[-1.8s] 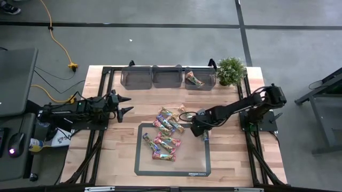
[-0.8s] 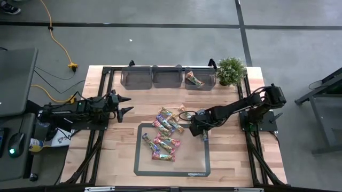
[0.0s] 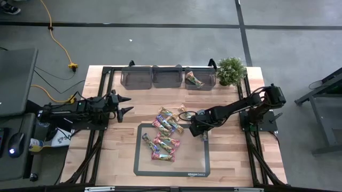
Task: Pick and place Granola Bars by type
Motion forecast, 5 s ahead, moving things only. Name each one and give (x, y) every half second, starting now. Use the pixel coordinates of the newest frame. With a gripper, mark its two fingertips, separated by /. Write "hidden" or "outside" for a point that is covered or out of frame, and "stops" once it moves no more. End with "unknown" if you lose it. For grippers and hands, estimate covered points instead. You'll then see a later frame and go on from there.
blue-wrapped granola bar: (204, 125) (201, 126) (192, 124) (167, 117) (160, 109) (159, 100) (160, 72) (163, 56) (164, 67) (171, 74) (175, 76)
robot's right gripper: (199, 132)/(202, 131) (199, 132)/(201, 131) (189, 131)/(191, 130) (164, 117)/(165, 115) (158, 109)/(159, 107) (157, 102)/(158, 100) (159, 66)/(160, 64) (157, 50)/(159, 49) (161, 65)/(162, 65) (171, 73)/(172, 73) (174, 71)/(175, 70)

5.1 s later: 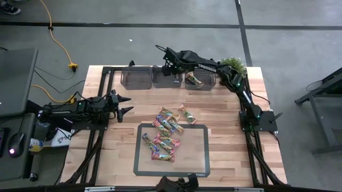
robot's right gripper: (175, 72)/(176, 72) (175, 75)/(176, 75) (173, 77)/(175, 76) (166, 75)/(169, 74) (156, 72)/(158, 70) (153, 89)/(155, 86) (170, 107)/(173, 104) (186, 119)/(188, 116) (194, 118)/(197, 116) (196, 110)/(198, 108) (193, 113)/(196, 110)

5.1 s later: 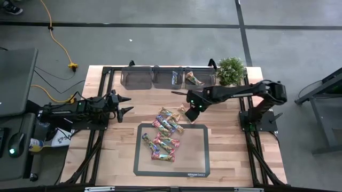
robot's right gripper: (191, 113)/(195, 110) (184, 112)/(190, 106) (183, 113)/(189, 108) (184, 114)/(190, 109) (182, 114)/(188, 108) (181, 113)/(187, 108) (181, 115)/(187, 110) (182, 116)/(187, 110) (183, 114)/(188, 110) (183, 115)/(187, 111) (184, 116)/(187, 114)

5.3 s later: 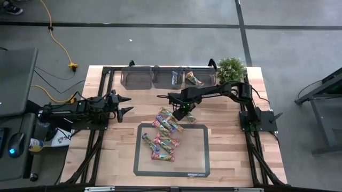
orange and green granola bar: (186, 114) (186, 115) (185, 115) (183, 111) (178, 103) (171, 87) (172, 82) (183, 74) (192, 71) (195, 73) (198, 74)
robot's right gripper: (183, 115)/(186, 113) (182, 115)/(184, 113) (182, 114)/(184, 112) (182, 115)/(184, 113) (174, 104)/(176, 102) (165, 87)/(167, 85) (165, 83)/(167, 81) (169, 66)/(171, 64) (194, 58)/(197, 57) (198, 65)/(201, 64) (199, 73)/(201, 71)

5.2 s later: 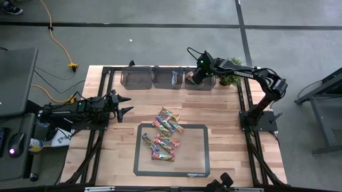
robot's right gripper: (199, 74)/(201, 72) (201, 80)/(203, 79) (198, 80)/(200, 78) (195, 79)/(199, 75) (177, 80)/(180, 76) (160, 100)/(162, 94) (163, 117)/(165, 110) (169, 125)/(172, 119) (163, 123)/(166, 116) (169, 127)/(174, 122) (172, 128)/(177, 123)

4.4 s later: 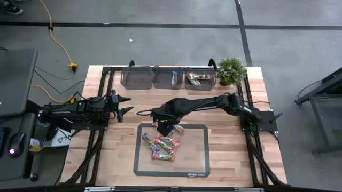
robot's right gripper: (169, 126)/(174, 121) (173, 129)/(177, 124) (174, 130)/(178, 125) (176, 131)/(181, 126) (174, 130)/(179, 124) (175, 130)/(180, 123) (176, 130)/(181, 124) (175, 132)/(180, 125) stops

